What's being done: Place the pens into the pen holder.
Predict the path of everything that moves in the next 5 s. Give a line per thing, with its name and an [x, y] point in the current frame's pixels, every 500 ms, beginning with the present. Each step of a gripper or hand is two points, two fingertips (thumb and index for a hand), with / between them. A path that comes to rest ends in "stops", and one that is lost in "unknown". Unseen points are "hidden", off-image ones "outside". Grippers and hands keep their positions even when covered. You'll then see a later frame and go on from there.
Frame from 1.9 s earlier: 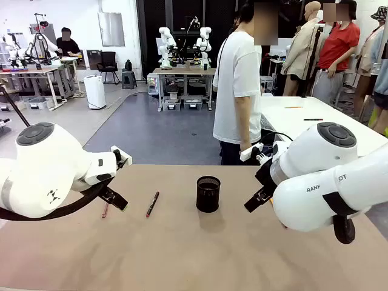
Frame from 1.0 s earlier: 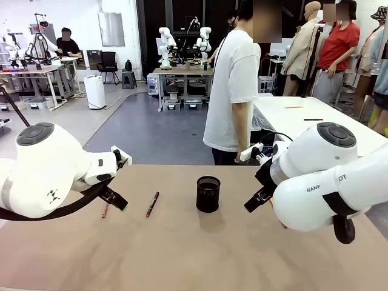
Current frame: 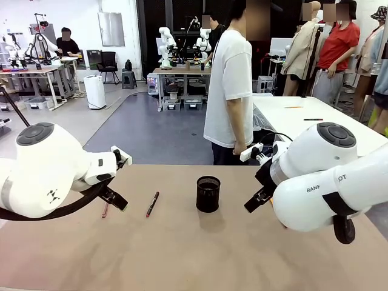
hand on the left: [244, 152]/[239, 155] [245, 159]/[241, 162] [246, 162]/[242, 165] [251, 161]/[248, 165] [257, 161]/[254, 165] [262, 158]/[259, 162] [260, 156]/[257, 160] [260, 155]/[257, 159] [259, 155]/[256, 159] stops
robot's left gripper: [123, 209]/[104, 196] [123, 214]/[107, 199] [122, 212]/[106, 197] [124, 214]/[108, 199] [125, 215]/[114, 202] [114, 191]/[105, 182] [110, 185]/[103, 179] [112, 183]/[104, 178] [99, 159]/[92, 152] [89, 143]/[80, 134] [85, 136]/[79, 129]
robot's right gripper: [267, 195]/[248, 210] [282, 190]/[263, 206] [285, 190]/[265, 207] [284, 191]/[265, 208] [265, 200]/[247, 214] [273, 186]/[258, 199] [278, 169]/[266, 181] [279, 169]/[268, 181] [275, 162]/[273, 174] [287, 142]/[284, 154] [296, 137]/[294, 150]

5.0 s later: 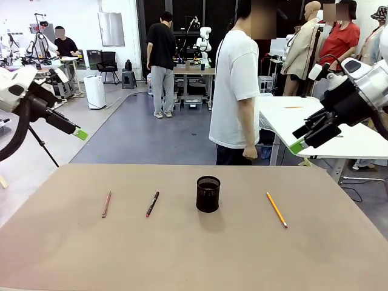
orange pencil: [293, 107] [293, 107] [293, 107] [293, 107] [293, 107] [293, 107] [296, 99] [284, 99] [276, 101] [278, 103] [279, 107]
hand on the left: [256, 155]/[253, 159] [261, 152]/[258, 155] [259, 152]/[256, 155] [258, 153]/[255, 156] [252, 153]/[249, 157] [239, 154]/[235, 158] [250, 145]/[247, 149] [268, 118]/[267, 121] [277, 102]/[278, 104] [281, 105]/[282, 108] [283, 108]/[283, 111]
hand on the right: outside outside outside outside [263, 89]/[264, 92] [292, 98]/[296, 98] [293, 97]/[296, 97] [280, 99]/[283, 99] [271, 100]/[274, 101] [291, 109]/[295, 110] [305, 116]/[310, 116]
robot's left gripper: [85, 136]/[79, 129] [84, 131]/[79, 124] [85, 132]/[81, 124] [85, 132]/[81, 125] [85, 132]/[81, 125] [85, 132]/[81, 125] [99, 141]/[91, 132] [124, 165]/[106, 154] [133, 174]/[115, 164] [128, 175]/[108, 163] [146, 199]/[122, 189]
robot's right gripper: [296, 137]/[294, 150] [306, 134]/[303, 146] [306, 128]/[304, 140] stops

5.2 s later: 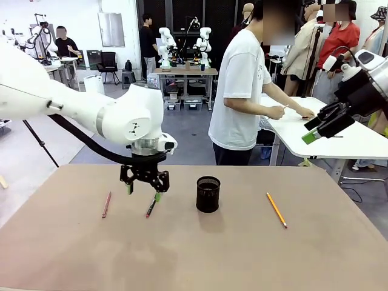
black pen with pink end: [153, 204] [153, 204] [153, 204] [153, 204] [153, 204] [153, 204] [153, 204] [153, 206] [164, 203] [166, 189] [168, 176]
orange pencil: [279, 109] [277, 104] [271, 98] hidden [263, 96] [264, 92] [264, 95] [250, 99] [232, 109] [241, 114] [250, 119]
black pen with red end: [312, 118] [295, 104] [277, 99] hidden [264, 96] [266, 92] [263, 95] [250, 99] [231, 108] [222, 133] [213, 157]
reddish-brown pencil: [333, 136] [333, 136] [333, 136] [333, 136] [293, 107] [267, 98] [264, 97] [250, 101] [232, 110] [241, 115] [250, 120]
hand on the left: [283, 109]/[284, 112] [293, 110]/[294, 114] [300, 112]/[301, 117] [323, 133]/[326, 136] [293, 107]/[294, 112] [269, 97]/[270, 101] [269, 94]/[271, 98] [255, 98]/[258, 102] [230, 106]/[232, 110] [220, 128]/[223, 130] [209, 149]/[213, 151]
hand on the right: [309, 117]/[314, 117] [292, 105]/[296, 106] [277, 99]/[280, 101] [262, 100]/[264, 102] [266, 94]/[269, 96] [267, 91]/[271, 93] [266, 93]/[269, 95] [252, 96]/[255, 98] [233, 107]/[230, 113] [240, 112]/[238, 119] [248, 117]/[246, 124]
robot's left gripper: [159, 200]/[134, 194] [167, 195]/[143, 191] [167, 196]/[143, 192] [170, 201]/[147, 197] [172, 200]/[150, 196] [168, 203]/[148, 199] [163, 201]/[154, 199] [159, 202]/[156, 201] [171, 197]/[168, 197] [179, 171]/[178, 172] [176, 154]/[175, 154]

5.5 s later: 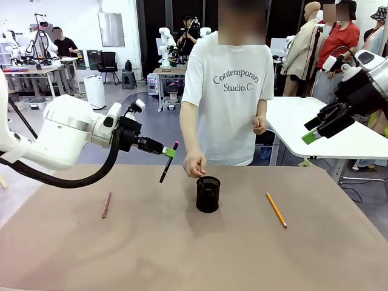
black pen with pink end: [169, 162] [157, 152] [126, 132] [105, 125] [104, 125] [104, 125] [104, 126] [104, 126] [104, 126] [108, 126] [125, 129]
orange pencil: [259, 124] [250, 126] [231, 126] [214, 134] [200, 175] [204, 184] stops
reddish-brown pencil: [259, 125] [251, 127] [244, 129] [253, 136] [258, 134] [251, 131] [233, 132] [223, 149] [206, 181] [204, 189] [204, 189]
hand on the left: [199, 170]/[204, 171] [201, 157]/[209, 157] [222, 120]/[223, 126] [206, 126]/[204, 130] [191, 160]/[190, 162] [203, 157]/[207, 155] [228, 128]/[229, 133] [218, 141]/[219, 145] [199, 168]/[204, 171] [196, 154]/[199, 159] [198, 161]/[196, 165]
hand on the right: [256, 122]/[253, 129] [247, 124]/[244, 129] [241, 127]/[237, 133] [252, 133]/[247, 140] [256, 132]/[253, 138] [248, 130]/[248, 137] [234, 130]/[233, 135] [237, 135]/[239, 141] [250, 148]/[252, 154] [261, 158]/[263, 163] [263, 162]/[264, 166]
robot's left gripper: [174, 154]/[174, 154] [159, 143]/[158, 143] [125, 123]/[125, 122] [105, 117]/[106, 116] [106, 119]/[106, 117] [106, 119]/[106, 117] [106, 119]/[106, 117] [106, 119]/[106, 117] [106, 119]/[106, 117] [106, 119]/[107, 118] [130, 122]/[131, 121]

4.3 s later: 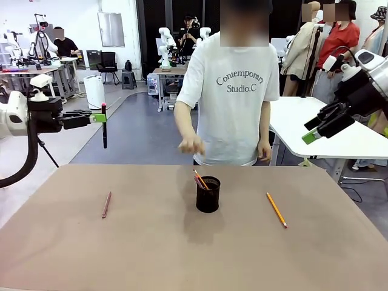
black pen with pink end: [104, 126] [113, 128] [144, 132] [163, 135] [166, 135] [187, 142] [211, 159] [214, 165] [210, 179] [206, 192] [206, 192]
hand on the left: [195, 150]/[203, 155] [196, 160]/[193, 164] [201, 162]/[199, 166] [192, 157]/[190, 161] [183, 159]/[181, 163] [181, 160]/[179, 164] outside outside outside outside outside
hand on the right: [260, 156]/[263, 161] [263, 162]/[264, 166] [263, 162]/[264, 166] [255, 162]/[256, 166] [247, 161]/[247, 165] outside outside outside outside outside outside
robot's left gripper: [106, 119]/[106, 117] [117, 121]/[118, 120] [150, 126]/[150, 125] [170, 128]/[170, 127] [168, 128]/[168, 127] [189, 136]/[189, 135] [212, 153]/[212, 151] [216, 160]/[216, 158] [213, 163]/[213, 158] [209, 164]/[210, 153] [203, 161]/[205, 147]

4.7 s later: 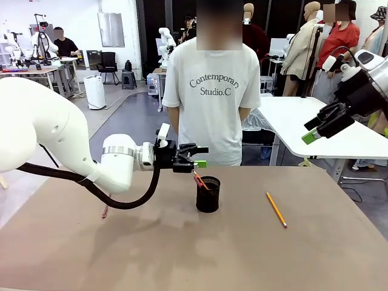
robot's left gripper: [207, 164]/[208, 150] [194, 158]/[197, 145] [157, 157]/[163, 144] [137, 143]/[139, 131] [130, 140]/[130, 127] [130, 141]/[130, 128] [130, 141]/[130, 128] [130, 140]/[130, 128] [130, 140]/[130, 128] [130, 140]/[130, 128] [114, 149]/[116, 136]
robot's right gripper: [307, 129]/[305, 140] [307, 129]/[305, 140] [307, 129]/[305, 140] [307, 129]/[305, 140] [307, 129]/[305, 140] [307, 129]/[305, 140] [307, 129]/[305, 140] [302, 141]/[294, 151] [298, 168]/[282, 176] [301, 180]/[284, 189] [301, 178]/[284, 187]

